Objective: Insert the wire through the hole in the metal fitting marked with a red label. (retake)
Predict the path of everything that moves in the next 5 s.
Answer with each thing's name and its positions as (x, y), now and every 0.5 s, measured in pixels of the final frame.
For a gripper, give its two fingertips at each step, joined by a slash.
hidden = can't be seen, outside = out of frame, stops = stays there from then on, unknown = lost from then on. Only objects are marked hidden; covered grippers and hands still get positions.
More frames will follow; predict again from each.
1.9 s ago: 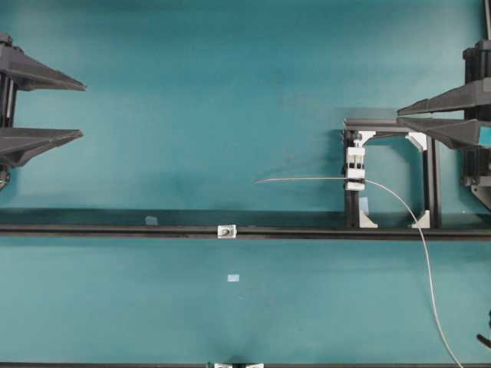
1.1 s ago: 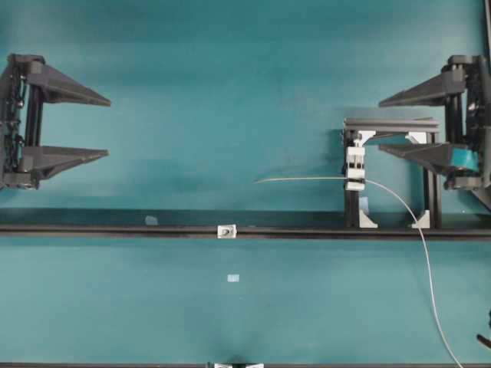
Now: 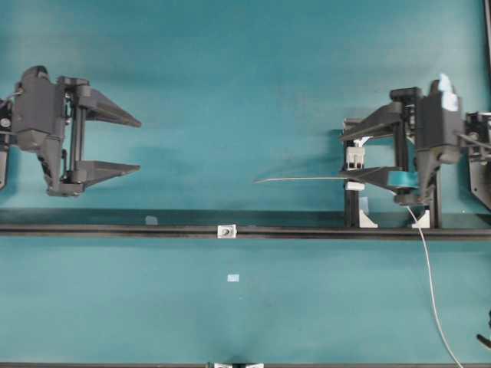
thin white wire: (407, 207) (407, 207) (407, 207) (407, 207) (407, 207) (407, 207) (407, 207) (407, 207) (406, 206) (398, 203) (385, 201)
robot's left gripper: (139, 123)/(138, 173) (150, 129)/(149, 177) (161, 132)/(161, 179) (166, 133)/(166, 180) (166, 133)/(166, 180) (166, 133)/(166, 180) (168, 133)/(167, 180) (168, 133)/(167, 179) (168, 133)/(167, 179) (170, 125)/(169, 175) (170, 126)/(169, 176)
robot's right gripper: (348, 177)/(348, 137) (321, 184)/(323, 147) (300, 189)/(303, 153) (288, 190)/(292, 155) (282, 189)/(285, 154) (281, 190)/(284, 155) (281, 183)/(283, 160) (281, 173)/(281, 171) (281, 166)/(282, 164) (291, 149)/(291, 148) (300, 147)/(300, 146)

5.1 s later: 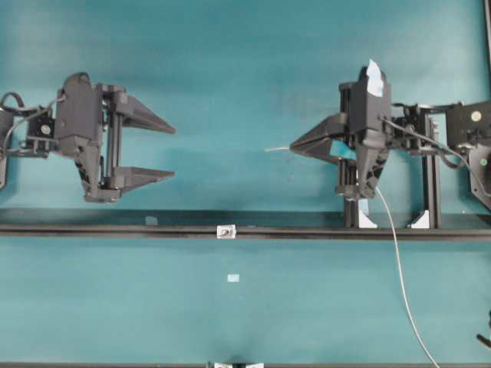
thin white wire: (383, 200) (389, 216) (386, 231) (378, 242) (370, 246) (371, 251) (370, 250) (368, 250) (363, 253) (357, 254) (351, 257)
robot's left gripper: (174, 130)/(173, 180) (180, 159)/(175, 204) (189, 201)/(177, 245) (199, 229)/(188, 261) (209, 233)/(200, 264) (210, 222)/(202, 252) (210, 220)/(202, 251) stops
robot's right gripper: (300, 150)/(300, 149) (308, 180)/(308, 179) (301, 216)/(301, 214) (289, 229)/(289, 228) (280, 230)/(280, 229) (281, 237)/(281, 236) (280, 234)/(280, 233) (277, 236)/(277, 235) (272, 237)/(272, 236) (268, 234)/(268, 233) (259, 235)/(259, 234)

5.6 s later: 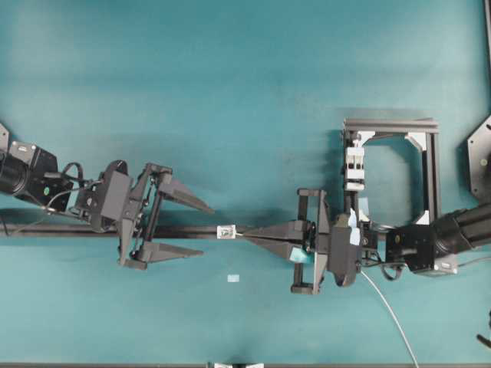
thin white wire: (344, 261) (341, 260) (338, 259) (338, 259) (338, 259) (338, 259) (338, 259) (334, 261) (322, 268) (308, 267) (294, 262)
robot's left gripper: (210, 217)/(202, 248) (211, 217)/(204, 247) (212, 209)/(208, 236) (217, 212)/(213, 239) (217, 221)/(216, 230) (215, 227)/(215, 227) (215, 228)/(215, 228) (215, 231)/(215, 231) (208, 229)/(208, 229) (173, 228)/(173, 228) (148, 223)/(148, 223)
robot's right gripper: (251, 236)/(251, 235) (248, 236)/(248, 235) (246, 237)/(246, 236) (246, 237)/(246, 235) (245, 237)/(245, 236) (245, 237)/(245, 235) (245, 237)/(245, 236) (247, 253)/(250, 210) (249, 254)/(253, 211) stops

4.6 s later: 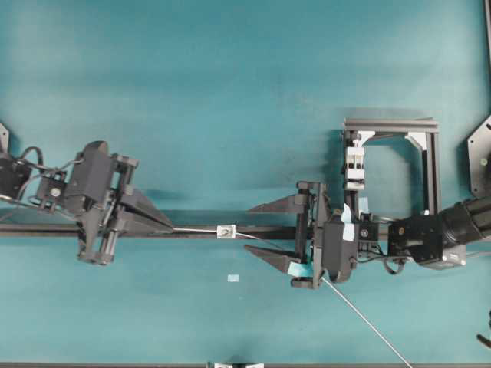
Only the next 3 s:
thin white wire: (305, 265) (292, 261) (285, 256) stops
robot's left gripper: (168, 227)/(168, 227) (143, 223)/(143, 223) (129, 227)/(129, 227) (135, 223)/(134, 228) (142, 196)/(134, 235) (146, 183)/(140, 223) (153, 174)/(146, 215)
robot's right gripper: (250, 254)/(254, 211) (250, 254)/(254, 211) (250, 254)/(254, 211) (250, 255)/(253, 211) (250, 255)/(253, 211) (262, 249)/(265, 203) (274, 237)/(277, 191)

